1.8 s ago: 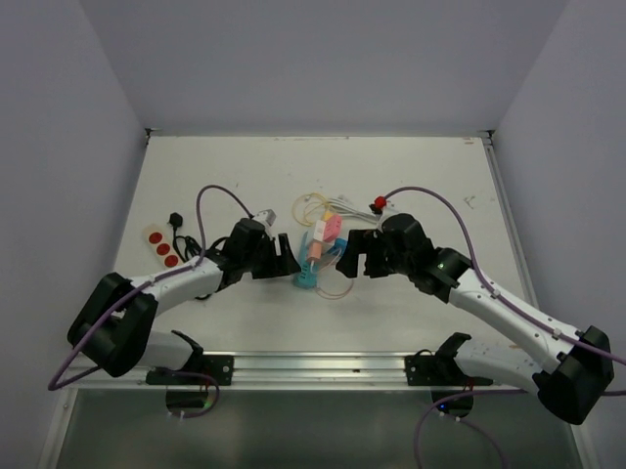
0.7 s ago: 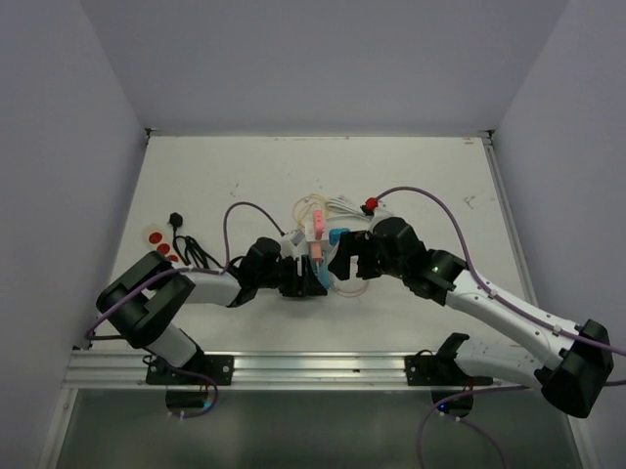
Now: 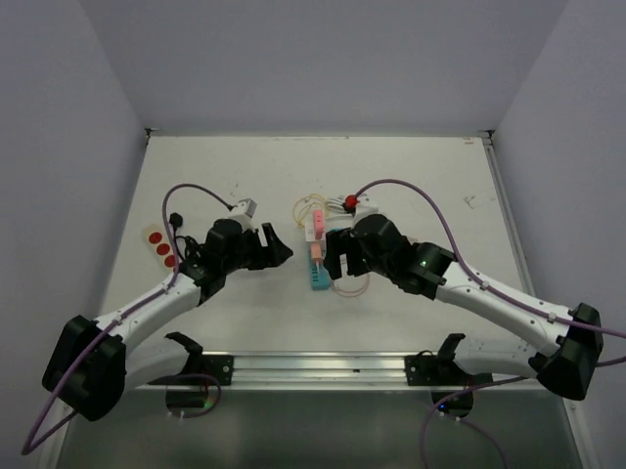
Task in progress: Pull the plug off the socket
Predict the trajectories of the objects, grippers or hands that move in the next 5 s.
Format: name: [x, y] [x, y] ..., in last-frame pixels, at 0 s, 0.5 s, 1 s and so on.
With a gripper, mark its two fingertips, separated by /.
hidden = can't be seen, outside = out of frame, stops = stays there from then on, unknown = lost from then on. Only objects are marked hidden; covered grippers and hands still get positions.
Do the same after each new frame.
pink flat plug adapter: [318, 223] hidden hidden hidden hidden hidden hidden hidden hidden [428, 232] [428, 230]
robot's left gripper: [271, 254]/[292, 252] [280, 226]/[297, 222] [288, 227]/[304, 222] [294, 235]/[310, 232] [295, 237]/[310, 233] [294, 237]/[310, 234] [299, 236]/[315, 233] stops
robot's right gripper: [325, 263]/[353, 253] [311, 254]/[328, 247] [308, 249]/[321, 244] [310, 250]/[323, 246] [317, 217]/[332, 216] [311, 223]/[321, 222] [318, 222]/[323, 221] [317, 207]/[322, 207] [375, 191]/[380, 192] [438, 229]/[441, 233] [425, 218]/[432, 229]

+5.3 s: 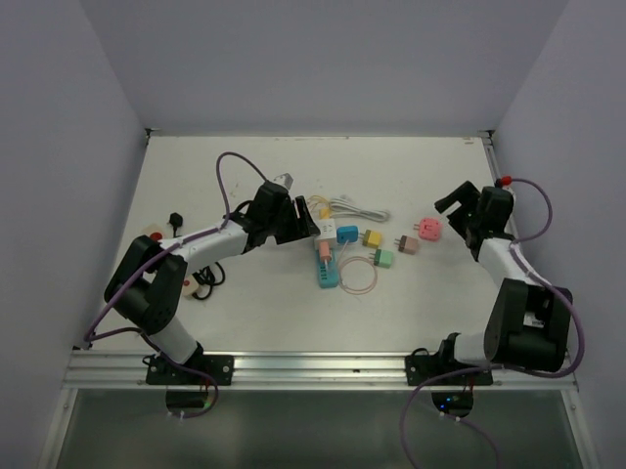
salmon charger with coiled cable: [348, 269] [348, 269] [348, 269] [348, 269] [348, 269] [349, 270] [352, 273] [366, 278] [418, 281] [434, 286] [439, 289]
robot's left gripper: [301, 237]/[318, 233] [301, 238]/[318, 233] [301, 238]/[318, 233] [301, 238]/[318, 233] [303, 238]/[319, 233] [306, 241]/[321, 234] [309, 245]/[323, 238] [308, 237]/[322, 229] [301, 234]/[316, 227] [284, 234]/[304, 226] [285, 233]/[308, 225]
robot's right gripper: [437, 203]/[456, 223] [364, 221]/[387, 224] [315, 240]/[337, 236] [318, 253]/[335, 250] [319, 254]/[329, 252] [322, 258]/[331, 256] [325, 263]/[334, 262] [341, 288]/[350, 286] [416, 261]/[425, 264] [427, 264]/[434, 270] [416, 253]/[441, 270]

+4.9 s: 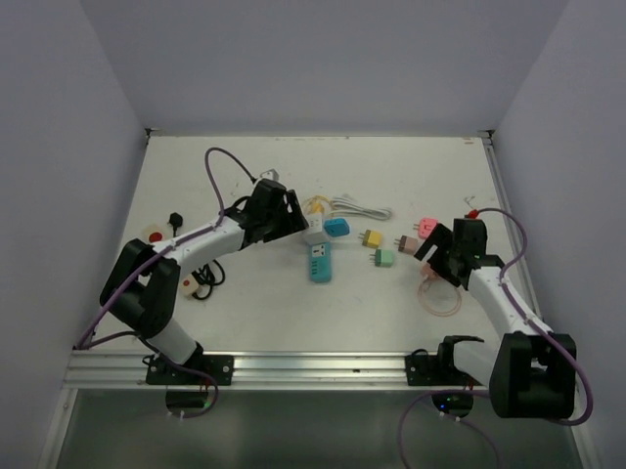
teal power strip: [319, 254] [321, 255] [322, 255] [320, 255] [316, 258] [304, 276] [301, 280] [300, 280] [295, 277] [283, 276] [282, 278]
blue plug adapter: [336, 227] [343, 232] [344, 233] [344, 233] [342, 238] [333, 259] [330, 264] [331, 265] [343, 265] [381, 248] [403, 244]
white cube socket: [315, 229] [321, 229] [322, 230] hidden hidden hidden hidden [310, 255] [311, 254] hidden hidden
yellow charger with looped cable: [315, 207] [318, 207] [319, 207] [317, 208] [315, 211] [313, 225] [317, 232] [316, 233] [313, 232] [302, 233] [301, 234]
bundled white cord: [361, 208] [361, 208] [361, 208] [361, 208] [360, 209] [352, 217] [348, 223] [347, 224] [346, 225] [343, 228] [342, 230]
yellow cube plug: [372, 238] [372, 238] [372, 238] [372, 238] [372, 238] [372, 238] hidden hidden hidden [362, 253] [362, 253]
robot's left gripper: [283, 233]/[306, 225] [290, 235]/[316, 227] [299, 247]/[329, 244] [303, 267]/[331, 270] [305, 266]/[322, 269] [293, 281]/[309, 288] [293, 287]/[309, 295] [290, 285]/[305, 291] [277, 281]/[293, 284] [272, 283]/[288, 287] [269, 286]/[285, 291]
robot's right gripper: [416, 255]/[440, 272] [415, 240]/[442, 256] [412, 240]/[439, 255] [411, 242]/[437, 255] [390, 248]/[415, 253] [344, 274]/[367, 263] [325, 271]/[343, 258] [331, 267]/[334, 264] [343, 269]/[346, 266] [384, 246]/[388, 245] [416, 254]/[420, 256]

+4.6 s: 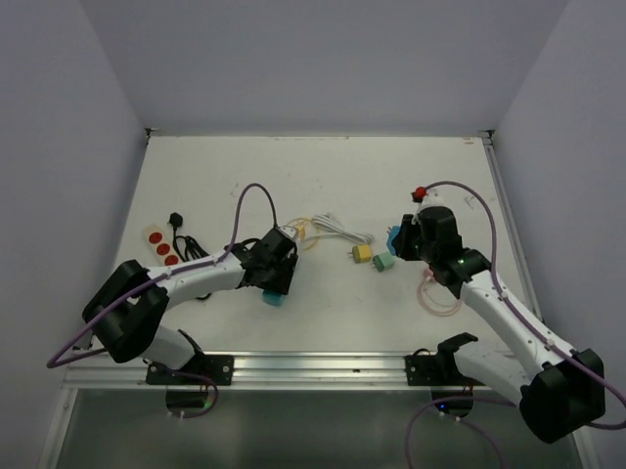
teal power strip: [282, 278] [282, 279] [282, 280] [284, 280] [288, 280] [294, 281] [298, 282] [299, 282] [300, 282] [303, 282] [306, 290]
blue plug adapter: [397, 239] [405, 245] [408, 248] [407, 253] [407, 253] hidden hidden [407, 253] [407, 253] [407, 253] hidden
white cube socket: hidden hidden [292, 251] [293, 252] [299, 252] [304, 255] [308, 255] [309, 256] [309, 255] [309, 254] [308, 260]
yellow charger with looped cable: [301, 234] [301, 234] [301, 234] [302, 235] [307, 235] [312, 237] [315, 240] [316, 241] stops
robot's left gripper: [271, 284]/[287, 288] [269, 286]/[285, 291] [270, 286]/[286, 291] [271, 286]/[287, 292] [275, 286]/[290, 292] [282, 287]/[297, 294] [285, 287]/[300, 295] [286, 288]/[300, 295] [288, 286]/[302, 293] [289, 289]/[303, 295] [299, 289]/[313, 293]
robot's right gripper: [394, 243]/[398, 243] [416, 253]/[420, 255] [406, 247]/[410, 250] [405, 246]/[425, 260] [374, 241]/[394, 249] [325, 239]/[343, 247] [309, 239]/[326, 248] [313, 234]/[327, 244] [313, 235]/[322, 243] [313, 234]/[322, 242] [326, 229]/[335, 237]

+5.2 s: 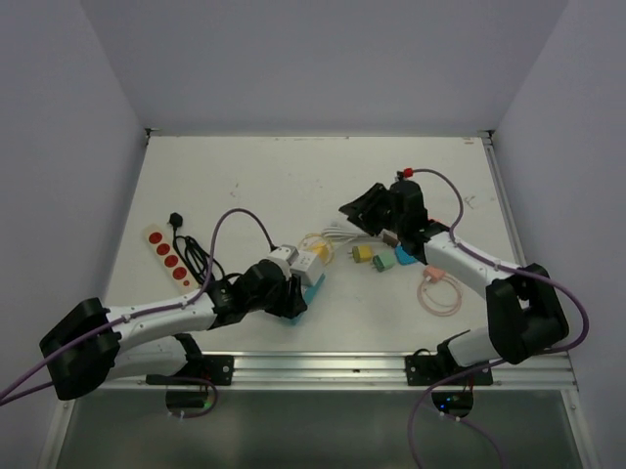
teal power strip: [304, 296] [293, 307] [295, 303] [295, 303] [295, 303] [295, 303] [295, 303] [294, 303] [295, 301] [299, 293] [298, 295]
white cube socket: [307, 268] [300, 278] [303, 275] [303, 275] [304, 274] [304, 274] [302, 274] [300, 274] [299, 271] [297, 262] [296, 266]
yellow cube plug: [362, 253] [354, 273] stops
robot's left gripper: [292, 302]/[306, 306] [280, 312]/[295, 317] [284, 308]/[299, 313] [285, 309]/[300, 314] [286, 308]/[301, 313] [286, 308]/[301, 313] [282, 308]/[297, 313] [282, 306]/[297, 311] [282, 306]/[297, 311] [286, 298]/[300, 301] [288, 294]/[302, 297]
robot's right gripper: [341, 210]/[348, 217] [351, 195]/[355, 199] [327, 254]/[335, 259] [314, 259]/[323, 264] [309, 256]/[320, 263] [305, 254]/[318, 263] [303, 256]/[315, 265] [305, 255]/[317, 264] [304, 254]/[314, 262] [310, 238]/[318, 246] [316, 234]/[326, 242]

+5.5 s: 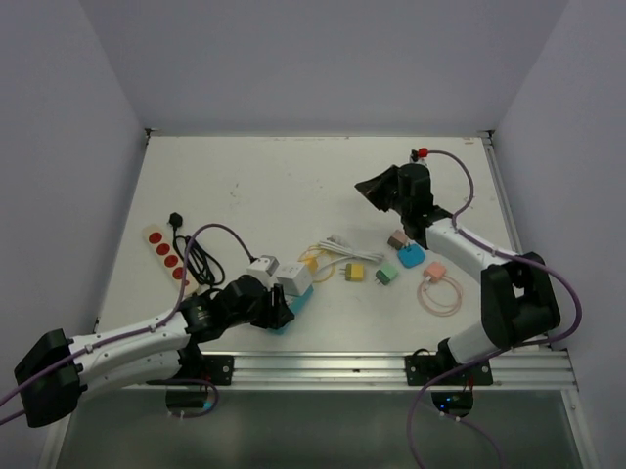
yellow charger with looped cable: [314, 264] [317, 262] [320, 262] [323, 263] [326, 265] [330, 268] [335, 272] [334, 275] [334, 279] [335, 285] [337, 290]
robot's left gripper: [278, 312]/[293, 315] [278, 301]/[293, 308] [278, 288]/[306, 303] [295, 263]/[324, 279] [297, 272]/[315, 285] [304, 272]/[318, 290] [310, 275]/[322, 294] [309, 275]/[321, 294] [309, 278]/[321, 297] [309, 282]/[320, 301] [310, 283]/[321, 303]
robot's right gripper: [358, 186]/[358, 186] [349, 220]/[361, 225] [362, 258]/[377, 259] [364, 266]/[384, 265] [360, 274]/[378, 270] [347, 281]/[350, 280] [337, 274]/[342, 273] [334, 264]/[338, 263] [334, 263]/[340, 260] [337, 273]/[343, 267] [333, 281]/[341, 269]

